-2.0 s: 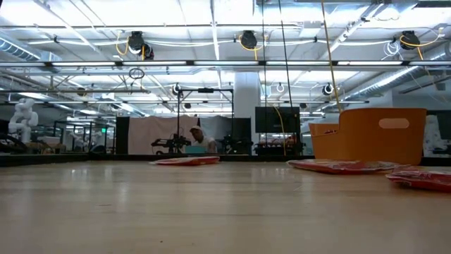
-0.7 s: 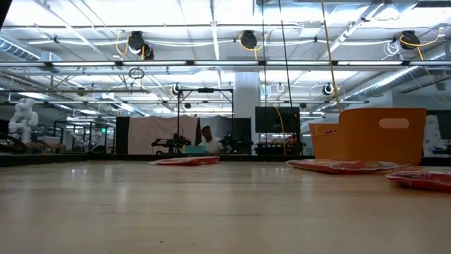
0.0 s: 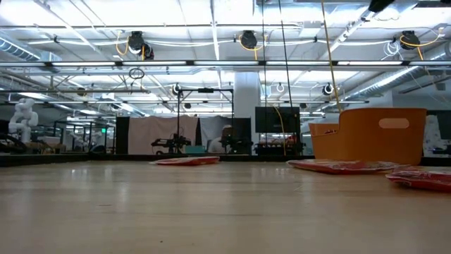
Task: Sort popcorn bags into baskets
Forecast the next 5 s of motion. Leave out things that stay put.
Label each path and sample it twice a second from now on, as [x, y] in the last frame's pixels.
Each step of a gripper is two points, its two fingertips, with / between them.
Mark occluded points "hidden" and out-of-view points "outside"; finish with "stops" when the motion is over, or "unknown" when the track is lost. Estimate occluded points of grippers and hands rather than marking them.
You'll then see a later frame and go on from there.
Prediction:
red popcorn bag: hidden [288, 1] [250, 61] [254, 62] [260, 75] [261, 78] [284, 69] [310, 62] [348, 66] [368, 83] [371, 107]
robot's left gripper: outside outside [228, 62]/[229, 63] [227, 63]/[229, 64] [234, 72]/[235, 74] [235, 73]/[237, 74] [220, 57]/[236, 66] [200, 52]/[214, 65] [209, 91]/[221, 102] [266, 87]/[280, 91] [271, 84]/[286, 86]
robot's right gripper: outside [335, 21]/[337, 27] outside [270, 68]/[267, 57] [265, 82]/[261, 73] [265, 84]/[264, 82] [278, 83]/[277, 81] [313, 64]/[312, 63] [348, 62]/[347, 61] [372, 83]/[370, 81] [372, 101]/[370, 99]

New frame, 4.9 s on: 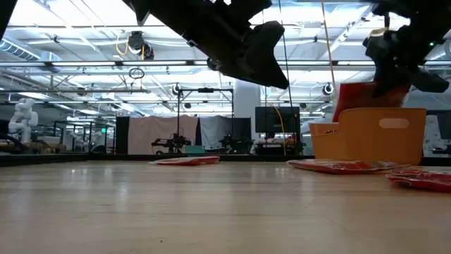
red popcorn bag: [371, 103] [371, 121] [381, 131] hidden hidden hidden hidden hidden hidden hidden hidden
red popcorn bag: [343, 167] [343, 167] [343, 167] [343, 167] [343, 167] [343, 167] [343, 167] [342, 167] [334, 168] [323, 169] [321, 169]
robot's left gripper: [270, 85]/[285, 87] [272, 81]/[287, 84] [272, 82]/[286, 85] [272, 82]/[286, 85] [271, 83]/[286, 86] [251, 107]/[264, 112] [255, 102]/[269, 105] [265, 86]/[283, 83] [264, 86]/[283, 80] [271, 110]/[292, 110] [320, 136]/[330, 137]
robot's right gripper: [370, 99]/[369, 97] [368, 115]/[366, 114] [375, 124]/[370, 120] [370, 110]/[363, 104] [344, 99]/[344, 99] [321, 69]/[321, 69] [345, 113]/[343, 113] [332, 153]/[332, 152] [306, 166]/[306, 166] [309, 127]/[308, 127] [367, 145]/[365, 145]

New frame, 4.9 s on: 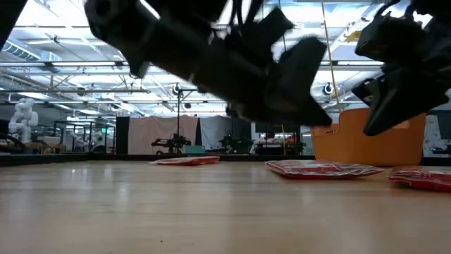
red popcorn bag: [323, 169] [315, 169] [281, 171] [281, 171] [281, 171] [280, 170] [278, 169] [277, 164] [278, 145] [279, 128] [281, 121]
red popcorn bag: [430, 180] [430, 180] [430, 180] [429, 179] [428, 179] [424, 178] [420, 178] [415, 177] [413, 177] stops
robot's left gripper: [315, 122]/[329, 122] [294, 179]/[298, 182] [232, 146]/[234, 148] [243, 138]/[246, 140] [250, 157]/[252, 160] [245, 163]/[247, 166] [253, 146]/[255, 148] [253, 170]/[254, 172] [234, 141]/[235, 143] [253, 64]/[256, 63] [237, 68]/[258, 69]
robot's right gripper: [362, 142]/[360, 142] [350, 137]/[349, 137] [343, 144]/[342, 143] [333, 178]/[317, 163] [325, 176]/[310, 156] [327, 185]/[309, 167] [318, 186]/[302, 169] [310, 183]/[297, 170] [302, 174]/[300, 171] [299, 126]/[297, 125] [291, 115]/[290, 115]

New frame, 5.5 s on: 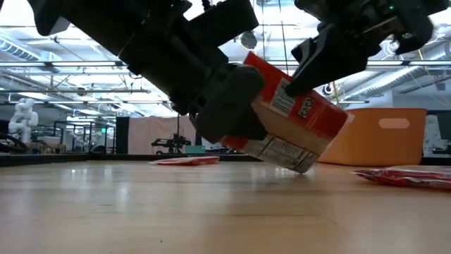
red popcorn bag: [284, 115] [279, 119] [290, 113] [295, 115] [304, 61] [310, 44] [323, 67] [340, 86] [345, 109] [347, 121] [348, 129]
robot's left gripper: [251, 123]/[264, 134] [257, 130]/[261, 132] [275, 117]/[277, 118] [262, 108]/[283, 110] [191, 83]/[209, 91] [171, 124]/[183, 134] [227, 122]/[236, 126] [232, 118]/[241, 122] stops
robot's right gripper: [283, 104]/[281, 104] [300, 105]/[291, 102] [292, 121]/[287, 117] [296, 126]/[294, 124] [304, 72]/[302, 71] [308, 48]/[308, 46] [322, 70]/[321, 68] [333, 87]/[333, 86] [341, 109]/[341, 107] [343, 117]/[342, 115] [344, 132]/[343, 130]

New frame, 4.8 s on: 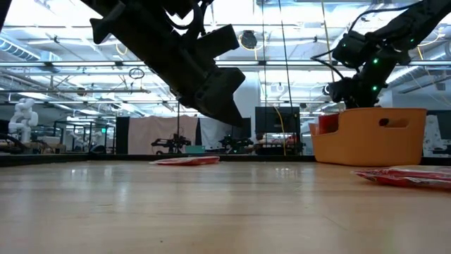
robot's left gripper: [233, 120]/[241, 125] [234, 122]/[243, 126] [234, 122]/[243, 126] [234, 122]/[243, 126] [235, 122]/[243, 127] [235, 123]/[244, 127] [222, 120]/[230, 125] [207, 79]/[214, 80] [227, 67]/[236, 63] outside outside
robot's right gripper: [344, 128]/[343, 127] [345, 131]/[343, 124] [355, 129]/[353, 121] [353, 123]/[351, 116] [354, 122]/[352, 115] [347, 107]/[348, 96] [310, 77]/[311, 77] [293, 65]/[292, 66] [339, 95]/[337, 95] outside outside

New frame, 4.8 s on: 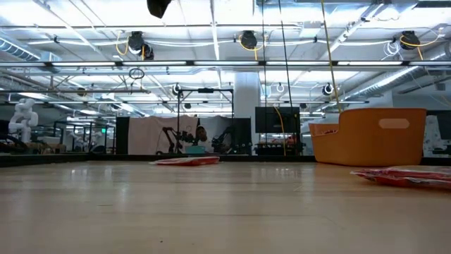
red popcorn bag: [412, 177] [396, 175] [385, 174] [375, 173] [381, 170] [386, 173] [388, 174] [385, 173] [375, 171] [379, 173] [384, 174]
robot's left gripper: outside [246, 18]/[257, 2] [257, 65]/[270, 58] [264, 65]/[277, 58] [292, 105]/[310, 112] [327, 142]/[337, 168] [327, 175]/[328, 177] [329, 172]/[329, 172] [335, 157]/[335, 158] [311, 132]/[318, 165] [302, 156]/[303, 179]
robot's right gripper: outside outside outside/[430, 167] [428, 191]/[418, 183] [404, 174]/[404, 174] [402, 167]/[402, 167] [401, 165]/[401, 165] [408, 177]/[391, 166] [387, 193]/[386, 191] [398, 157]/[398, 157] [409, 160]/[409, 160]

